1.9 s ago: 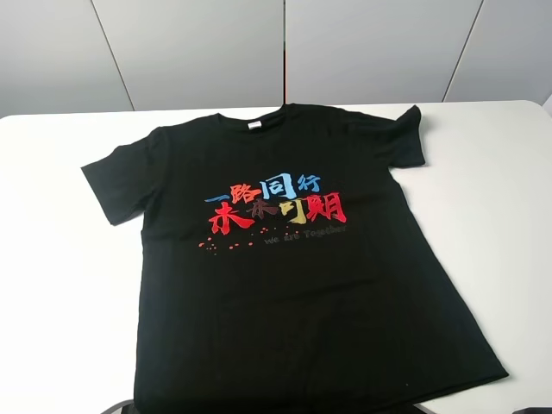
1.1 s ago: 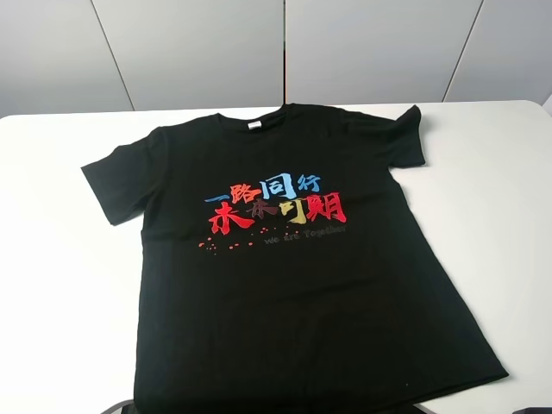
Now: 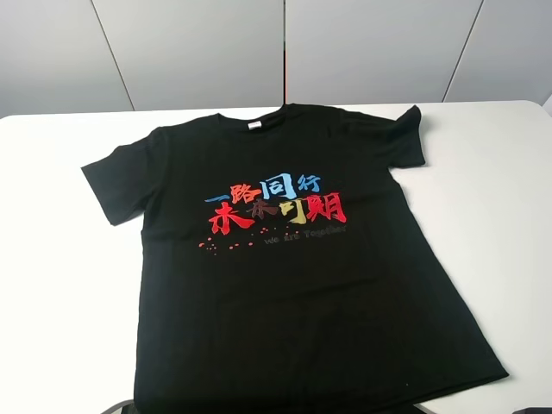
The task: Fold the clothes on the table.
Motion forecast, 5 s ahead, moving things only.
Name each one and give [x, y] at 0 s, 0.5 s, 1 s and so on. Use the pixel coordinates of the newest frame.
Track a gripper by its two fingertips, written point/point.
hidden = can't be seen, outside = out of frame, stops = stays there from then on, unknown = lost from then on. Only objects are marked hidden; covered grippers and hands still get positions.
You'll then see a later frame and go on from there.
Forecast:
left gripper: outside outside [2, 142]/[25, 123] [89, 180]/[90, 138] [143, 236]/[143, 188] [154, 257]/[155, 212] [154, 255]/[155, 218] [153, 245]/[153, 220] [151, 234]/[152, 222] [150, 229]/[151, 223] [150, 229]/[151, 223]
right gripper: outside outside [484, 119]/[474, 103] [450, 143]/[440, 129] [435, 158]/[424, 145] [433, 158]/[423, 146] [429, 164]/[419, 152] [422, 175]/[412, 164] [416, 185]/[405, 176] [402, 195]/[393, 181] [381, 203]/[377, 180]

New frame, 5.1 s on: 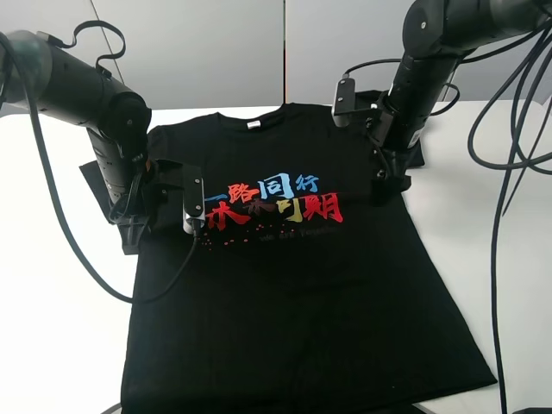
black printed T-shirt: [282, 263] [282, 263] [282, 263] [283, 258] [285, 238] [288, 199] [288, 163] [285, 130] [277, 71] [287, 67] [269, 169]
left gripper: [150, 229]/[151, 223] [150, 229]/[151, 223] [150, 229]/[151, 223] [151, 228]/[152, 222] [150, 197]/[150, 191] [143, 136]/[144, 131] [132, 86]/[133, 81] [116, 48]/[118, 43] [119, 4]/[121, 3] [125, 9]/[127, 5] [103, 119]/[106, 114]
right gripper: [376, 204]/[373, 179] [390, 220]/[385, 186] [386, 222]/[382, 186] [382, 201]/[381, 190] [389, 172]/[388, 164] [404, 114]/[404, 107] [423, 67]/[422, 61] [444, 33]/[443, 27] [438, 2]/[438, 1] [445, 17]/[444, 11] [429, 177]/[428, 170]

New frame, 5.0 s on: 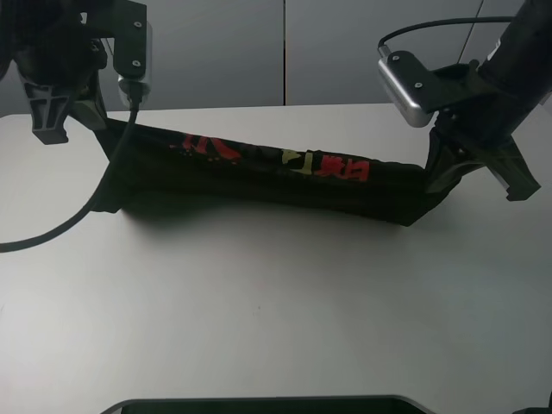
black printed T-shirt: [267, 179] [267, 189] [262, 182] [261, 183] [262, 184] [262, 187] stops
left gripper: [101, 129]/[104, 124] [103, 167]/[106, 162] [116, 152]/[119, 147] [137, 158]/[139, 153] [152, 164]/[157, 159] [153, 168]/[164, 163] [153, 173]/[171, 167] [137, 185]/[160, 183] [117, 198]/[145, 200] [116, 203]/[147, 204] [115, 204]/[146, 205]
right gripper: [428, 191]/[426, 185] [423, 189]/[422, 182] [405, 154]/[404, 147] [393, 149]/[392, 143] [384, 150]/[386, 144] [375, 157]/[383, 152] [366, 164]/[380, 159] [371, 168]/[401, 163] [378, 173]/[426, 166] [380, 175]/[432, 169] [371, 177]/[420, 175]

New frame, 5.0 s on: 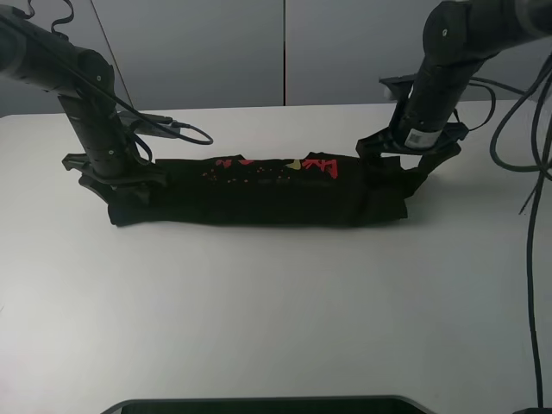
black printed T-shirt: [264, 191] [264, 191] [263, 191] [263, 191] [262, 189] [252, 180] [229, 181] [209, 185] [203, 188] [199, 190] [198, 190]
left gripper: [115, 204]/[146, 205] [115, 204]/[146, 205] [115, 204]/[146, 205] [115, 204]/[146, 205] [115, 204]/[146, 205] [115, 204]/[146, 204] [115, 204]/[146, 204] [115, 204]/[146, 204] [115, 204]/[146, 204] [114, 202]/[145, 203] [112, 185]/[145, 188]
right gripper: [371, 177]/[420, 175] [371, 186]/[412, 187] [371, 188]/[403, 189] [373, 190]/[393, 190] [374, 183]/[383, 183] [345, 137]/[353, 139] [278, 135]/[285, 139] [216, 150]/[222, 154] [199, 156]/[205, 161] [190, 163]/[196, 169] [181, 160]/[192, 168]

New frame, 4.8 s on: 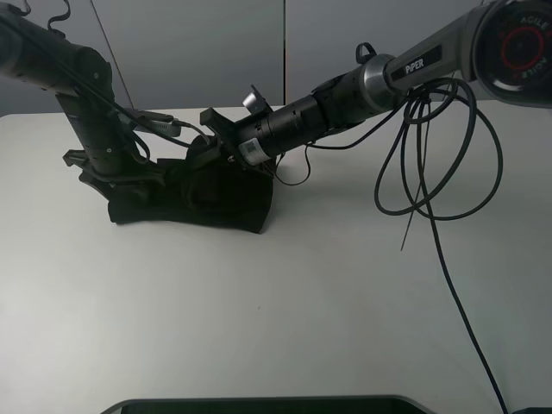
black printed T-shirt: [199, 190] [196, 190] [193, 190] [191, 191] [191, 191] [189, 191] [181, 191] [173, 191] [184, 192] [195, 194] [205, 195]
left gripper: [114, 201]/[145, 202] [110, 169]/[144, 173] [106, 136]/[144, 143] [105, 115]/[146, 125] [120, 139]/[161, 149] [140, 159]/[171, 166] [115, 161]/[151, 169] [91, 164]/[130, 173] [110, 167]/[147, 177] [132, 171]/[165, 180] [150, 174]/[180, 183]
right gripper: [190, 165]/[196, 170] [173, 154]/[188, 166] [155, 143]/[180, 163] [159, 138]/[192, 158] [240, 150]/[274, 152] [280, 149]/[319, 149] [286, 154]/[327, 152] [291, 160]/[334, 155] [311, 133]/[358, 122] [331, 104]/[382, 88] [348, 79]/[403, 59]

